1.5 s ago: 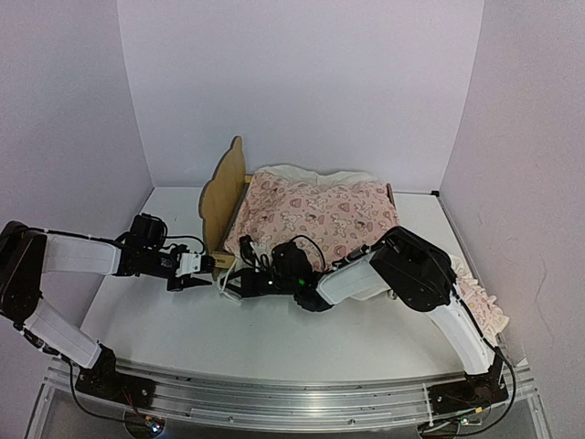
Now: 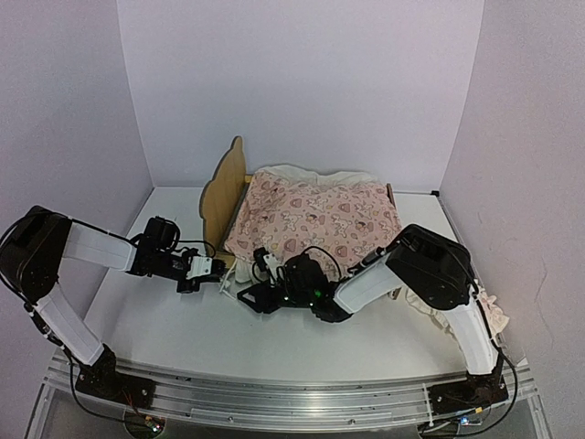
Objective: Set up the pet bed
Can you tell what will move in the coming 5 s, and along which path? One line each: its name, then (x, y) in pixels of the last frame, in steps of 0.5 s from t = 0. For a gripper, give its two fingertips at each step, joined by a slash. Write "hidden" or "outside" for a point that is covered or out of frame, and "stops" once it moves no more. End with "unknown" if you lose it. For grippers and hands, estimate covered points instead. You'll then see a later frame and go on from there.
white mattress tie strings: (228, 282) (228, 279) (227, 268) (224, 262) (223, 268) (222, 275) (222, 275) (225, 276) (232, 277) stops
small pink ruffled pillow: (458, 305) (458, 305) (458, 305) (458, 305) (458, 305) (458, 305) (458, 305) (458, 305) (457, 292) (453, 215) (367, 157)
robot's left gripper: (220, 279)/(220, 279) (220, 276)/(220, 276) (206, 237)/(206, 237) (179, 233)/(179, 233) (177, 254)/(177, 254) (176, 290)/(175, 308) (178, 230)/(185, 244) (184, 212)/(193, 224) (203, 220)/(210, 233) (171, 181)/(182, 191) (252, 146)/(255, 168)
robot's right gripper: (239, 296)/(249, 292) (226, 298)/(235, 291) (256, 299)/(256, 299) (263, 294)/(263, 294) (256, 306)/(263, 302) (280, 286)/(293, 280) (408, 243)/(427, 250) (449, 263)/(471, 269) (455, 310)/(470, 315) (471, 219)/(471, 219) (369, 160)/(369, 160)

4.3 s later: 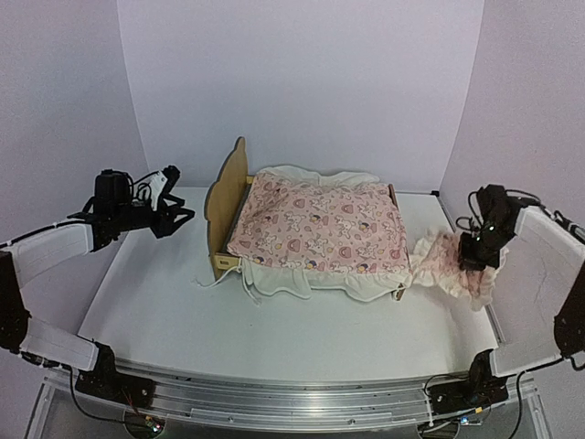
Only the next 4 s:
small pink ruffled pillow: (456, 265) (419, 150) (293, 167) (285, 171) (276, 176) (277, 182) (262, 195) (260, 202) (261, 203)
robot's left gripper: (184, 203)/(193, 214) (222, 131)/(229, 154) (263, 162)/(273, 174) (264, 150)/(265, 150) (264, 165)/(264, 166) (272, 176)/(272, 177) (256, 205)/(255, 210) (247, 192)/(240, 221) (161, 138)/(182, 152)
robot's right gripper: (462, 267)/(463, 267) (420, 151)/(420, 151) (307, 178)/(307, 178) (295, 180)/(301, 177) (306, 210)/(319, 204) (312, 216)/(325, 211) (321, 220)/(335, 215) (324, 220)/(340, 214) (433, 217)/(452, 221)

